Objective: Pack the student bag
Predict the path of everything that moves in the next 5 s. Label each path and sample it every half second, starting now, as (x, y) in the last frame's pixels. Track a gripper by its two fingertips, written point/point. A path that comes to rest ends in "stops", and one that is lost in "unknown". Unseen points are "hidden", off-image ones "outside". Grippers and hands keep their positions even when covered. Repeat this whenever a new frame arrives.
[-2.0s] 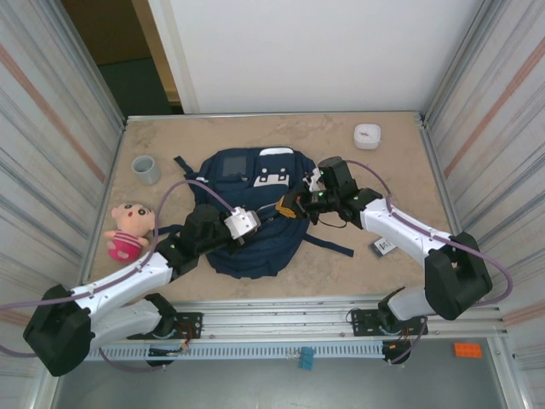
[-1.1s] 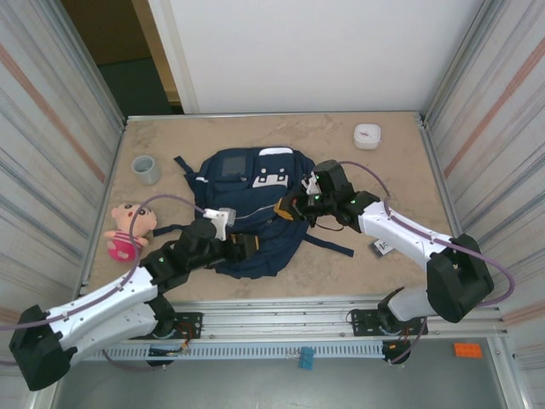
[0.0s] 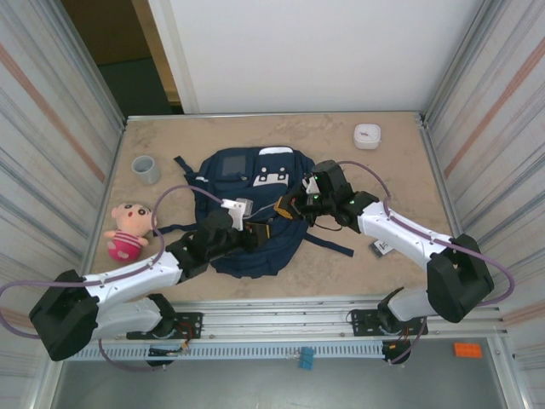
navy blue backpack: (254, 211) (254, 211) (255, 212) (255, 213) (255, 213) (264, 211) (264, 211) (266, 213) (268, 215) stops
robot's left gripper: (267, 228)/(271, 229) (273, 226)/(276, 227) (264, 228)/(264, 228) (254, 236)/(255, 236) (256, 233)/(256, 233) (242, 236)/(242, 236) (247, 235)/(247, 235) (246, 233)/(246, 233) (231, 226)/(231, 226) (234, 227)/(234, 227) (227, 219)/(228, 219)
robot's right gripper: (275, 207)/(275, 207) (275, 207)/(275, 207) (278, 208)/(278, 208) (271, 209)/(278, 218) (274, 213)/(275, 214) (294, 203)/(301, 211) (277, 218)/(290, 199) (266, 219)/(267, 215) (274, 213)/(276, 203) (260, 228)/(261, 208) (261, 211)/(261, 210)

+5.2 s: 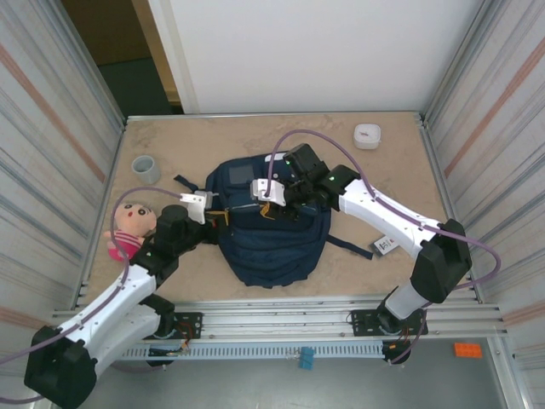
robot's left gripper: (227, 214)/(227, 214) (222, 202)/(236, 208) (247, 194)/(256, 217) (255, 211)/(256, 212) (248, 213)/(249, 214) (227, 205)/(237, 222) (253, 190)/(258, 209) (253, 201)/(254, 202) (249, 196)/(249, 197) stops
robot's right gripper: (261, 210)/(261, 209) (267, 208)/(267, 207) (267, 210)/(267, 209) (280, 211)/(282, 193) (293, 211)/(294, 206) (275, 199)/(275, 199) (274, 201)/(274, 201) (273, 200)/(274, 195) (339, 153)/(357, 153) (387, 214)/(406, 230) (379, 229)/(395, 244)

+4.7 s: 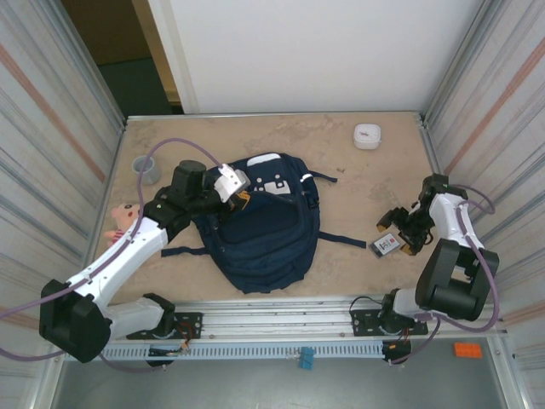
small card box with white label: (385, 245) (381, 240) (377, 232) (374, 225) (374, 225) (372, 224) (365, 218) (364, 216) (364, 216) (363, 214) (362, 203)
robot's right gripper: (382, 229)/(400, 246) (376, 228)/(391, 242) (364, 211)/(378, 221) (372, 194)/(388, 202) (375, 216)/(394, 225) (364, 220)/(383, 228) (355, 209)/(374, 215) (357, 205)/(378, 205) (352, 216)/(373, 212) (355, 217)/(371, 214) (356, 214)/(370, 212)

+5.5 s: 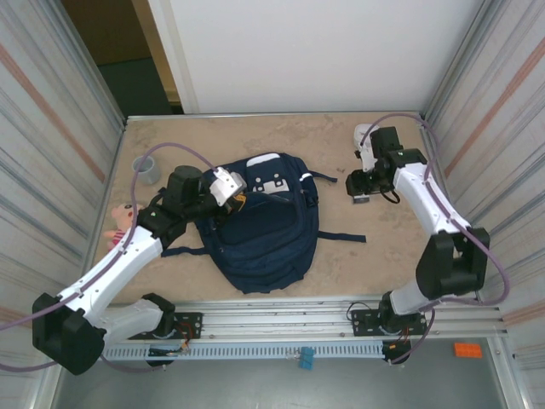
small card box with white label: (360, 192) (326, 181) (286, 189) (263, 209) (258, 214) (253, 218) (250, 216) (246, 215) (247, 216) hidden hidden
robot's left gripper: (244, 196)/(245, 197) (244, 196)/(245, 197) (245, 195)/(246, 196) (246, 194)/(246, 195) (247, 194)/(247, 195) (247, 194)/(248, 195) (246, 193)/(247, 194) (245, 191)/(246, 192) (250, 204)/(251, 204) (266, 251)/(266, 252) (261, 233)/(264, 253)
robot's right gripper: (352, 187)/(367, 185) (320, 181)/(334, 175) (275, 207)/(283, 191) (262, 218)/(264, 200) (260, 224)/(258, 208) (264, 225)/(260, 203) (265, 222)/(271, 202) (255, 219)/(268, 219) (260, 213)/(273, 216) (288, 209)/(300, 212) (287, 215)/(303, 210)

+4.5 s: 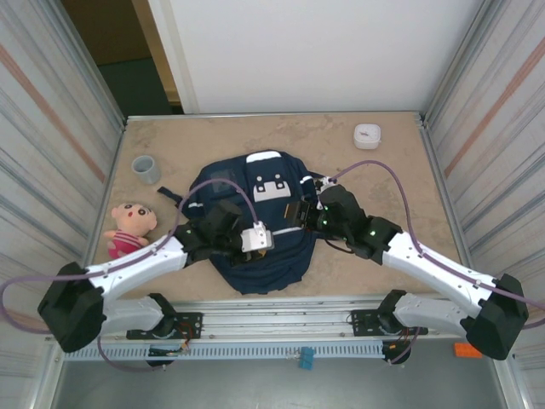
navy blue backpack: (255, 221) (255, 221) (255, 221) (255, 221) (263, 220) (274, 216) (274, 216) (276, 217) (278, 217) stops
robot's left gripper: (266, 250)/(266, 251) (261, 234)/(264, 253) (204, 206)/(222, 218) (208, 236)/(220, 234) (241, 238)/(251, 237) (230, 212)/(244, 221) (222, 223)/(235, 240) (243, 225)/(247, 244) (251, 236)/(253, 249) (257, 245)/(258, 247) (260, 249)/(262, 253)
robot's right gripper: (287, 209)/(300, 212) (288, 215)/(303, 210) (264, 260)/(263, 240) (278, 252)/(279, 233) (293, 239)/(297, 221) (289, 250)/(288, 231) (286, 246)/(285, 239) (287, 221)/(287, 220) (287, 220)/(287, 220) (289, 216)/(289, 216) (293, 218)/(293, 218)

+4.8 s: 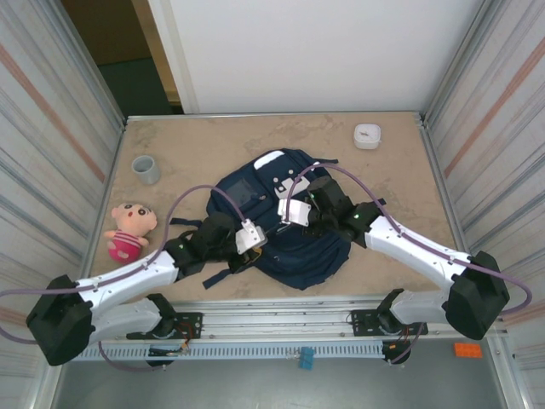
robot's left gripper: (262, 251)/(262, 251) (256, 241)/(263, 250) (267, 245)/(267, 245) (264, 247)/(264, 248) (259, 252)/(260, 253) (260, 252)/(261, 252) (262, 254)/(263, 255) (278, 264)/(280, 268) (267, 242)/(272, 265) (275, 226)/(277, 249) (283, 239)/(283, 240)
robot's right gripper: (292, 214)/(292, 214) (294, 217)/(294, 217) (295, 218)/(295, 217) (297, 222)/(305, 209) (302, 241)/(313, 248) (292, 234)/(298, 245) (289, 239)/(289, 240) (288, 237)/(288, 238) (301, 229)/(301, 230) (301, 230)/(302, 230) (302, 220)/(303, 221)

